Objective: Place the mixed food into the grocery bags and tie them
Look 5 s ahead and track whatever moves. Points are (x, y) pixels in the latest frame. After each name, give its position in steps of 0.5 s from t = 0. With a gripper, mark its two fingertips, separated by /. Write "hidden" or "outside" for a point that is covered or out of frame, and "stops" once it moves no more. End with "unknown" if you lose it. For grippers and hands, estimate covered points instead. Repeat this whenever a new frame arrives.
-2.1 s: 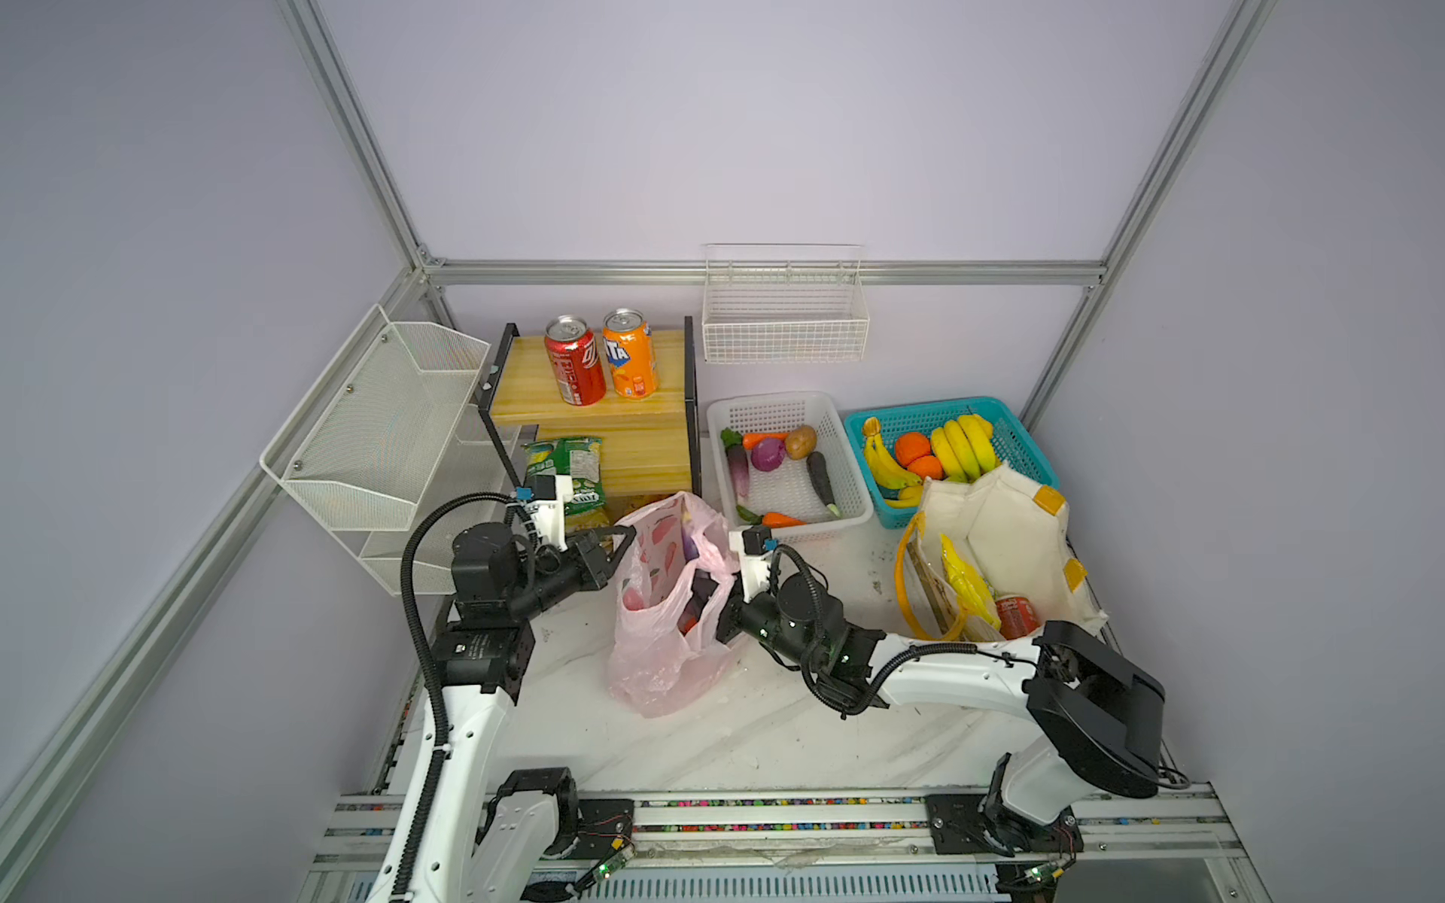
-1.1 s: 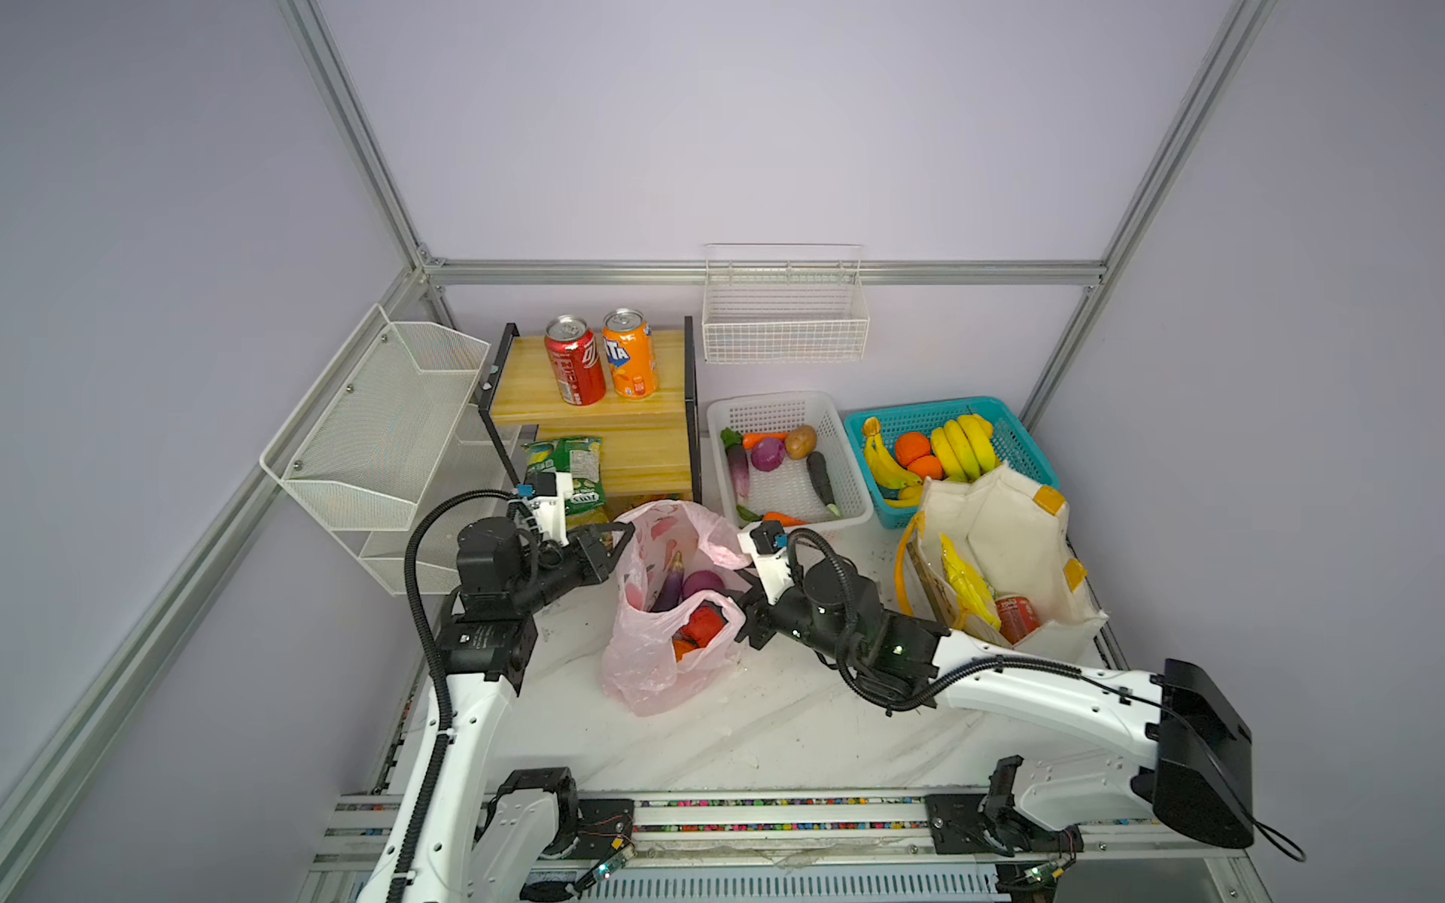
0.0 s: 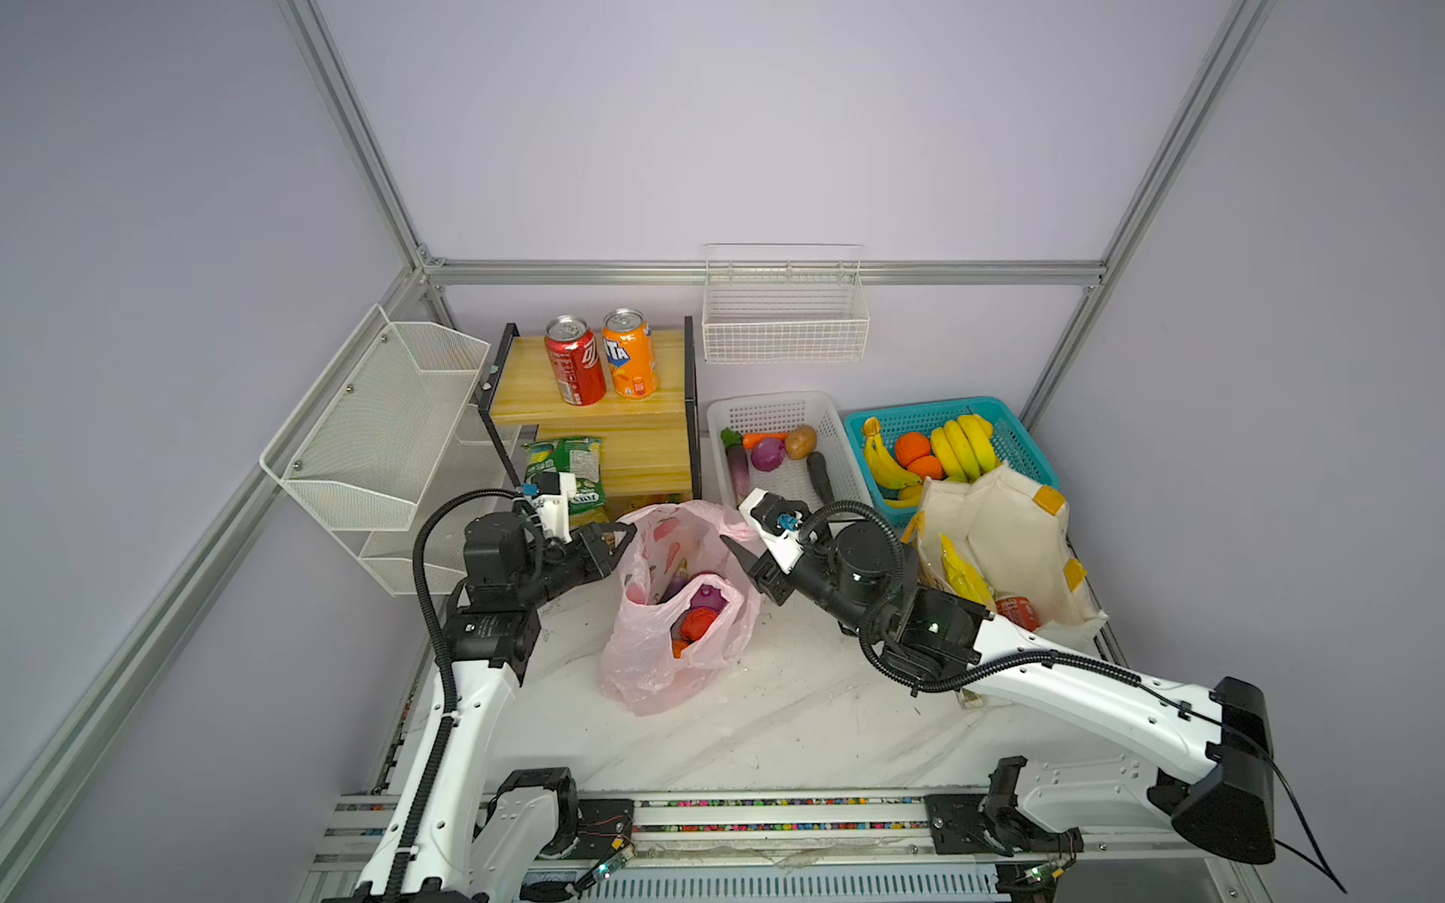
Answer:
pink plastic bag: (677, 605) (684, 589) (683, 594) (682, 597) (698, 591) (736, 590) (769, 589) (756, 569) stops
robot's left gripper: (634, 527)/(635, 527) (618, 531)/(646, 528) (667, 522)/(705, 545) (704, 561)/(737, 594) (730, 569)/(735, 574) (665, 480)/(666, 481) (710, 468)/(711, 468) (644, 468)/(681, 478) (702, 480)/(745, 518) (740, 451)/(780, 506) (750, 480)/(783, 527)
robot's right gripper: (724, 535)/(754, 501) (737, 480)/(739, 478) (729, 483)/(729, 482) (730, 481)/(731, 480) (739, 483)/(740, 482) (846, 463)/(847, 462) (852, 506)/(853, 505) (842, 493)/(843, 493) (831, 485)/(832, 485) stops

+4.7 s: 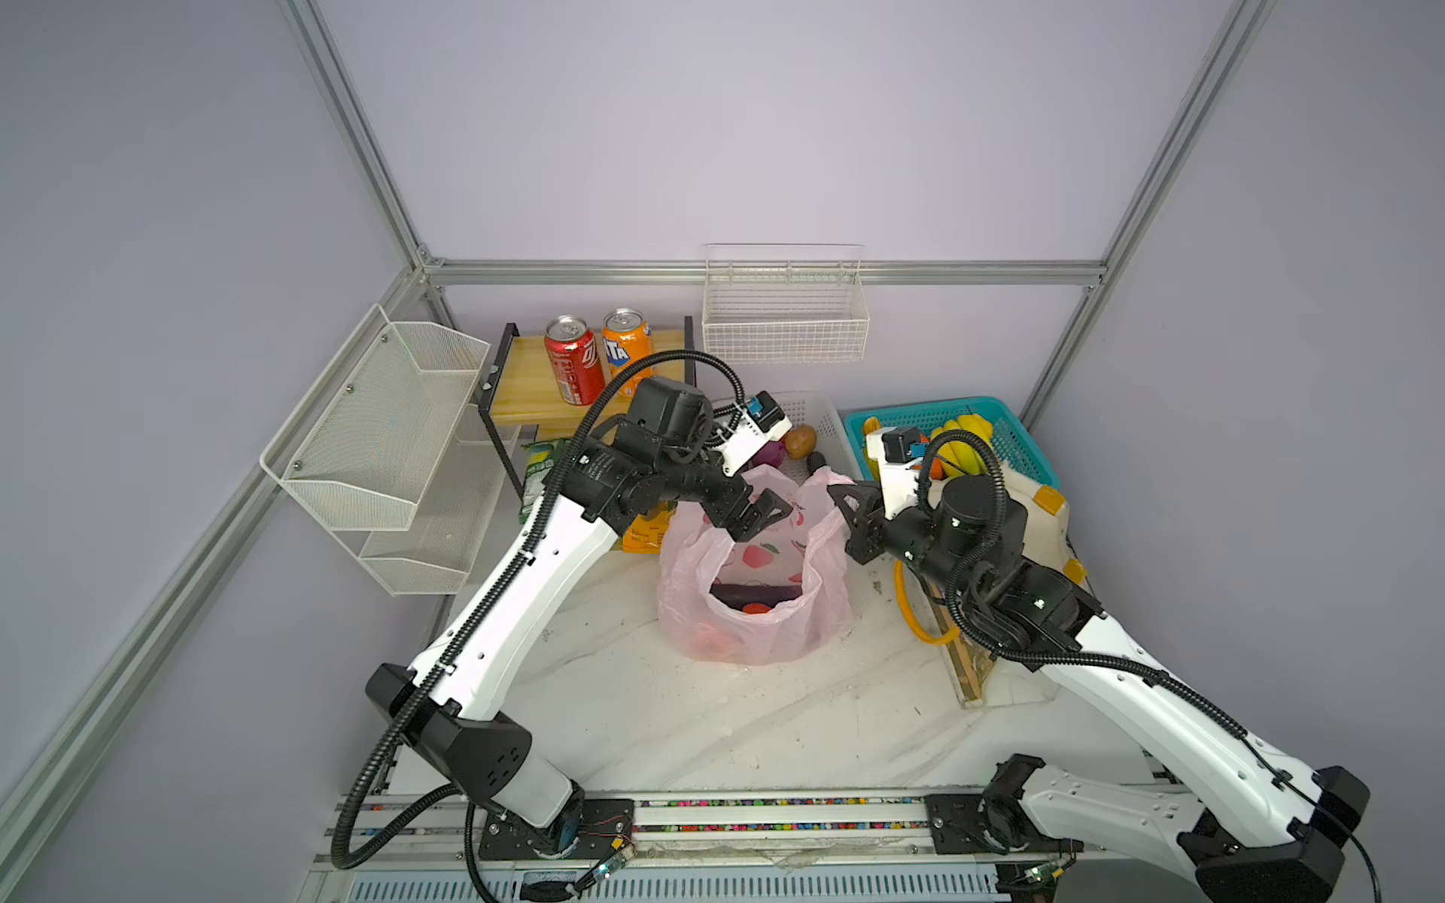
robot's left gripper: (753, 459)/(790, 510) (747, 485)/(775, 524) (748, 476)/(749, 477) (747, 490)/(748, 491) (743, 480)/(745, 480) (742, 478)/(743, 479) (743, 479)/(745, 479) (740, 482)/(743, 483) (719, 496)/(747, 523) (719, 507)/(741, 540) (733, 498)/(734, 499)
robot's right gripper: (831, 483)/(832, 483) (831, 483)/(832, 483) (848, 481)/(849, 481) (866, 465)/(869, 464) (826, 469)/(880, 440) (723, 571)/(765, 518) (689, 540)/(721, 510) (713, 557)/(720, 551) (716, 559)/(720, 555) (712, 568)/(715, 565) (709, 575)/(742, 540)

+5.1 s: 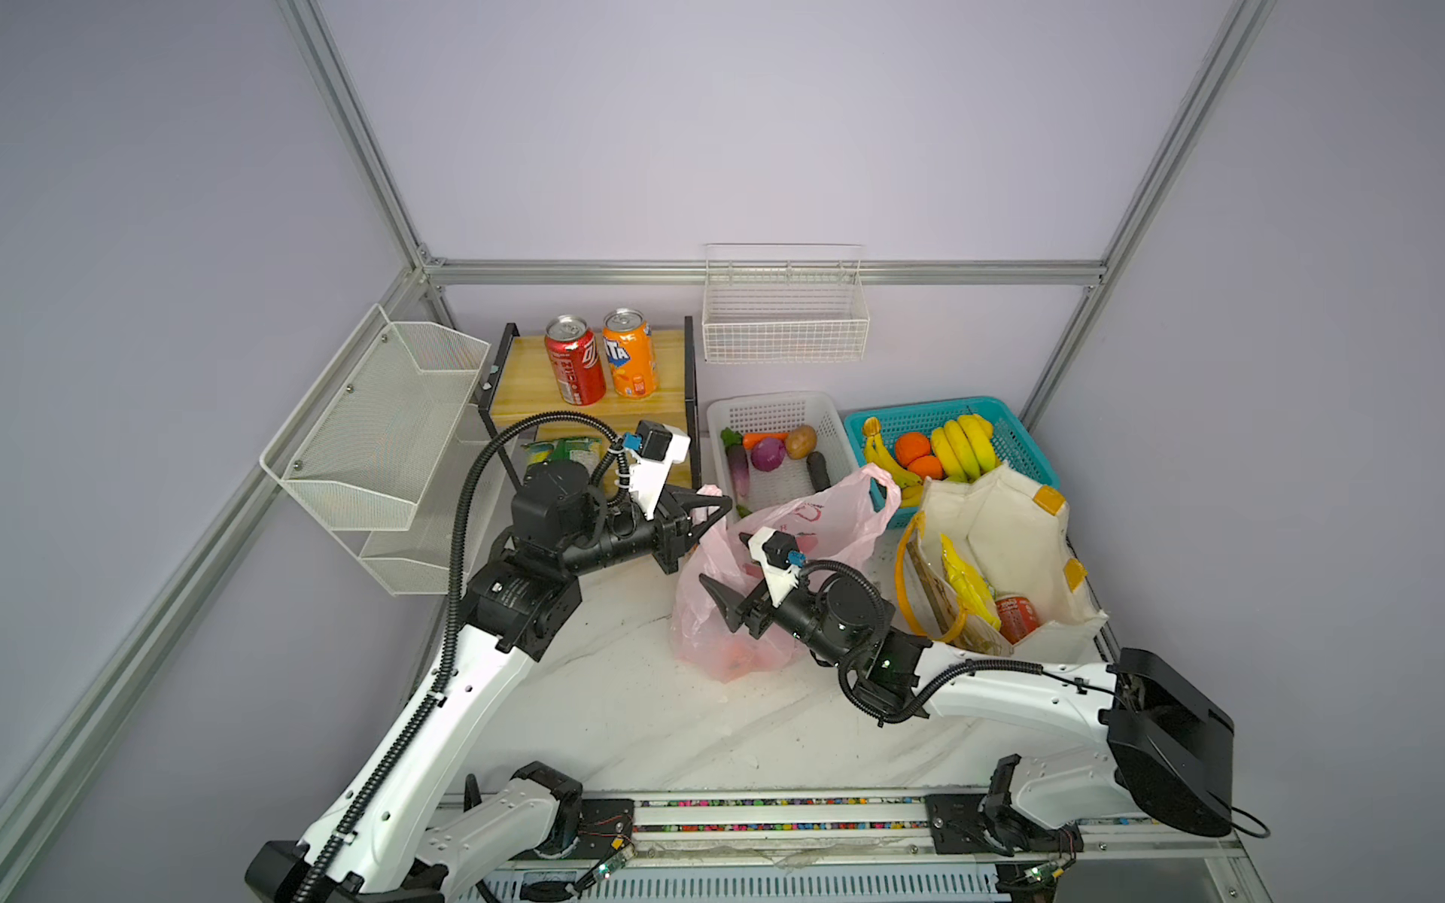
robot's left gripper: (730, 501)/(731, 502) (732, 502)/(732, 502) (727, 503)/(728, 503) (704, 497)/(705, 497) (696, 496)/(697, 496) (634, 471)/(682, 482) (765, 433)/(821, 465) (795, 447)/(832, 467) (803, 440)/(804, 441) (814, 460)/(815, 461) (817, 469)/(818, 469)
robot's right gripper: (702, 576)/(740, 537) (689, 548)/(711, 534) (695, 565)/(748, 523) (777, 605)/(815, 547) (807, 530)/(850, 497) (796, 513)/(810, 501) (796, 509)/(806, 500) (797, 512)/(806, 504) (794, 517)/(826, 491) (786, 496)/(835, 463) (786, 478)/(819, 465)

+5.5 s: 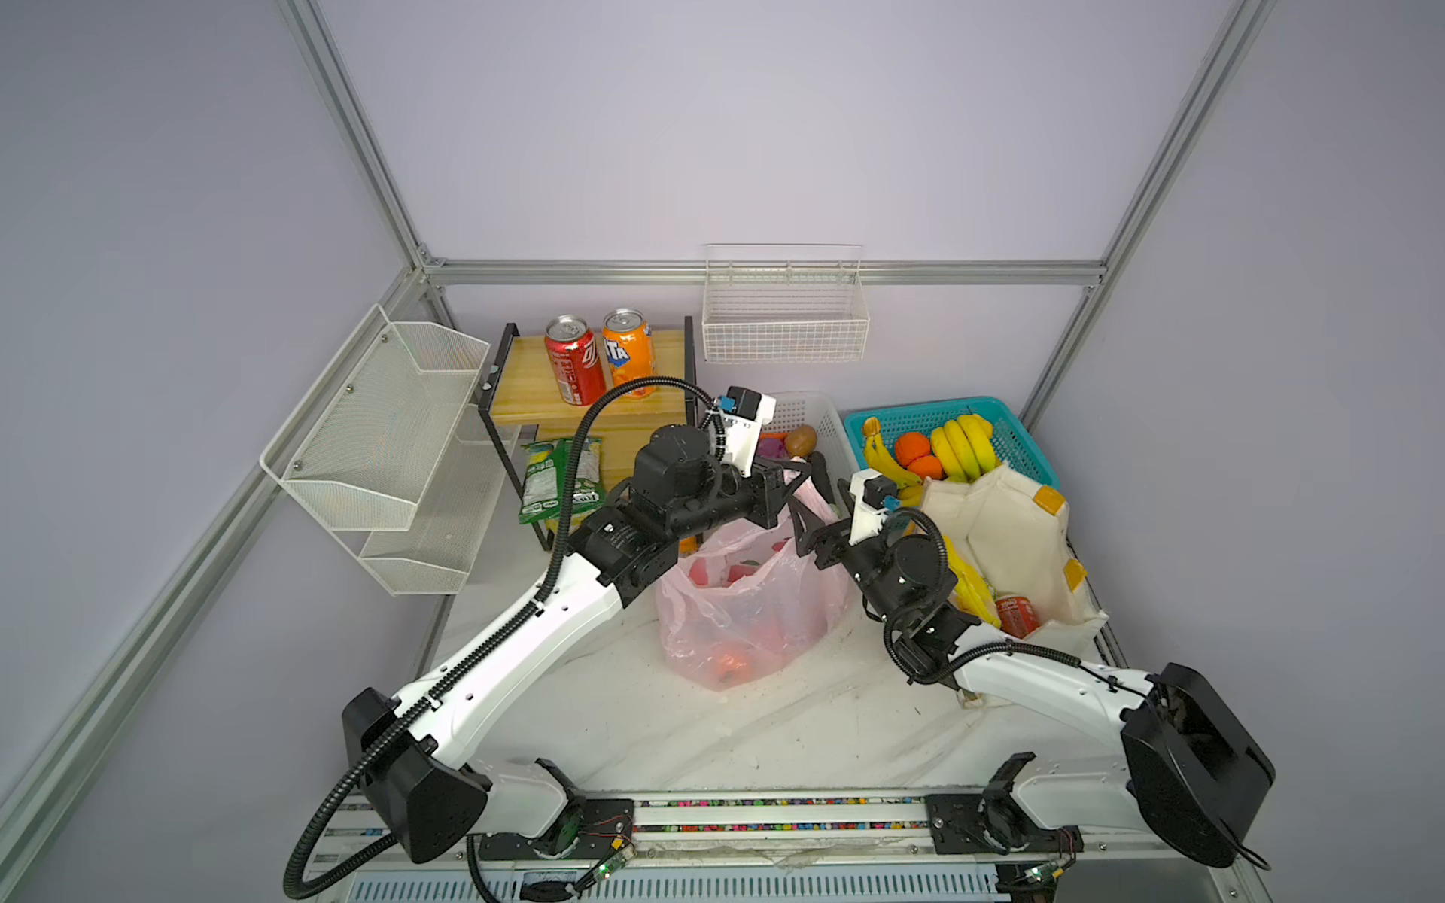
robot's left gripper: (809, 469)/(810, 469) (799, 472)/(800, 472) (781, 464)/(782, 464) (783, 466)/(784, 466) (785, 471)/(789, 472) (766, 463)/(799, 486) (647, 509)/(698, 559) (659, 521)/(696, 558) (689, 504)/(710, 537) (693, 519)/(711, 557) (701, 528)/(703, 533)
robot's right gripper: (790, 500)/(836, 483) (781, 510)/(811, 503) (774, 529)/(818, 494) (776, 519)/(791, 472) (773, 513)/(773, 509) (784, 510)/(784, 509) stops

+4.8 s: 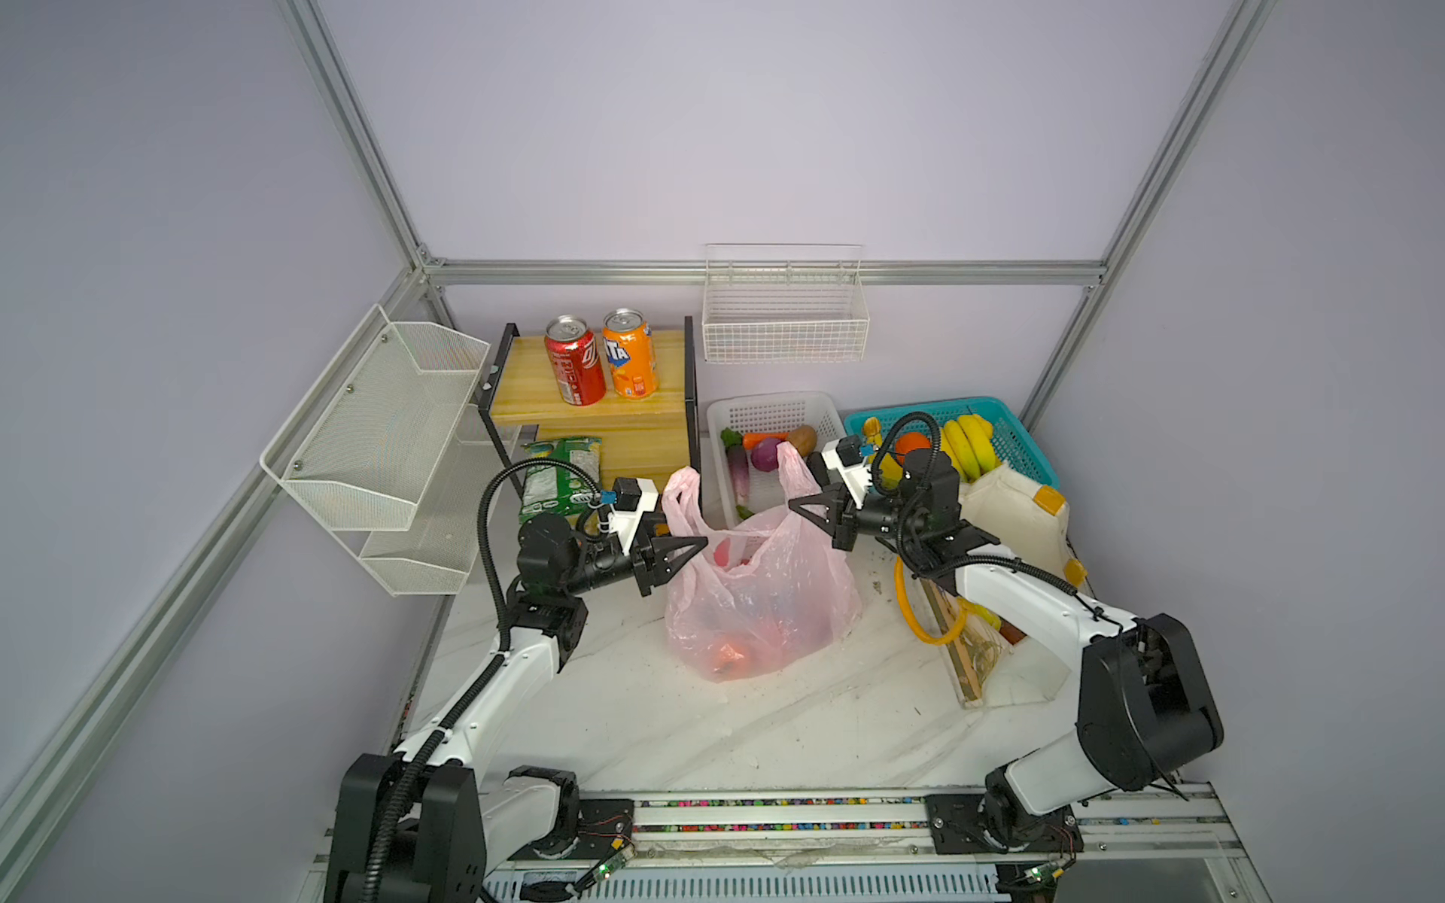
robot's left gripper: (698, 523)/(706, 541) (714, 537)/(714, 538) (756, 534)/(757, 536) (760, 528)/(760, 529) (759, 527)/(759, 528) (759, 527)/(759, 528) (760, 526)/(760, 527) (761, 525)/(762, 527) (760, 516)/(763, 529) (743, 457)/(765, 495) (784, 459)/(803, 481)
robot's right gripper: (791, 503)/(791, 502) (791, 502)/(791, 502) (789, 508)/(789, 507) (785, 515)/(788, 510) (781, 531)/(790, 494) (780, 534)/(787, 487) (775, 535)/(776, 497) (773, 527)/(773, 502) stops

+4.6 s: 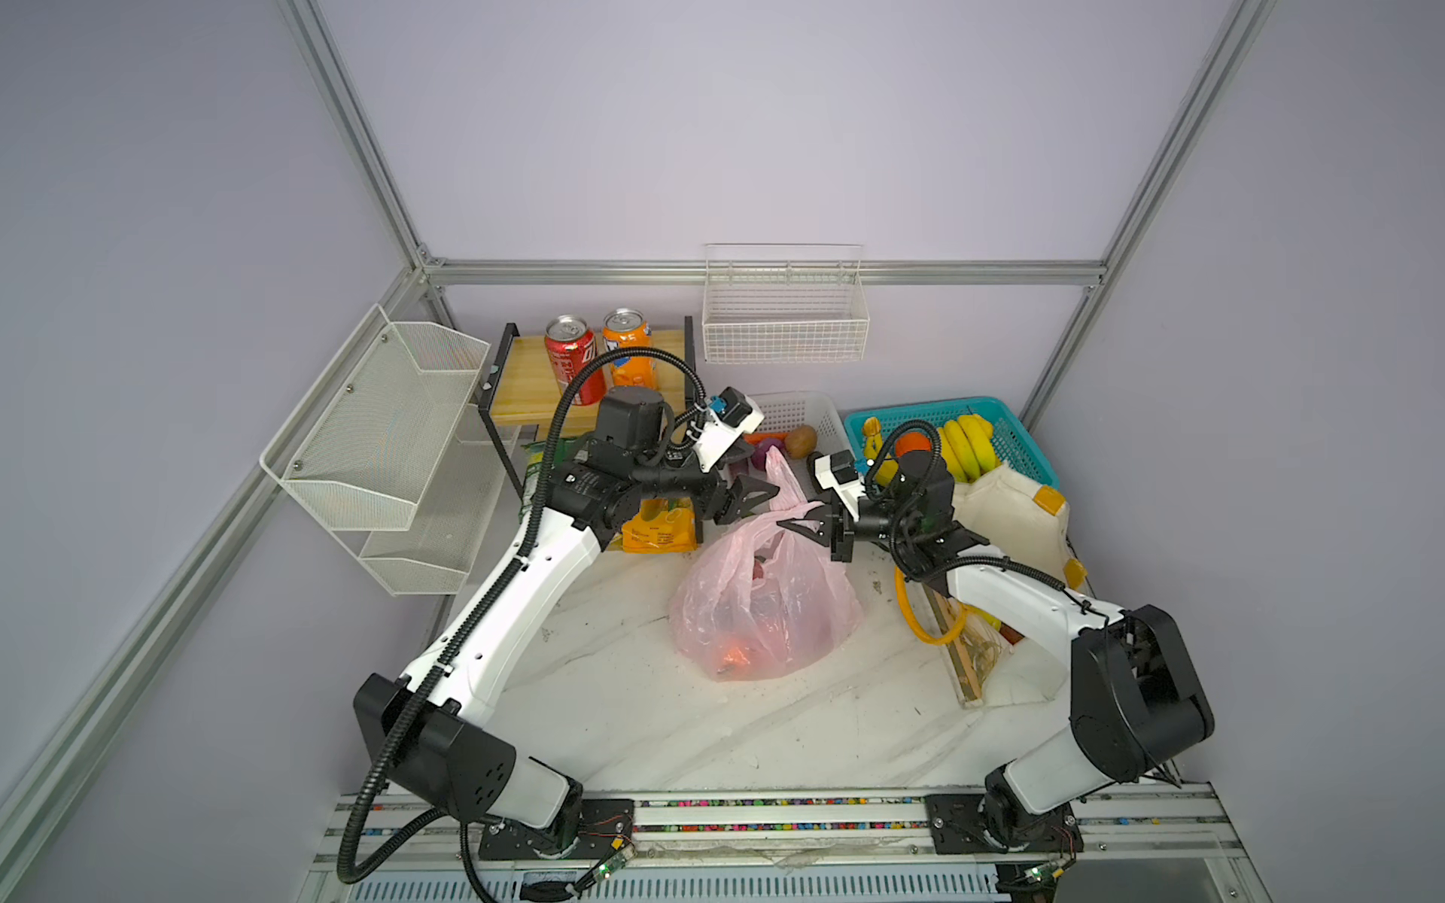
robot's left gripper: (755, 451)/(777, 489) (788, 455)/(804, 472) (777, 474)/(778, 474) (779, 507)/(780, 508) (780, 521)/(790, 530) (778, 526)/(787, 533) stops
robot's right gripper: (777, 521)/(777, 519) (778, 523)/(778, 522) (780, 520)/(781, 514) (781, 509)/(781, 507) (779, 508)/(779, 507) (778, 512)/(780, 508) (779, 525)/(791, 506) (788, 536)/(807, 502) (795, 538)/(817, 503) (789, 536)/(808, 495) (786, 536)/(803, 498)

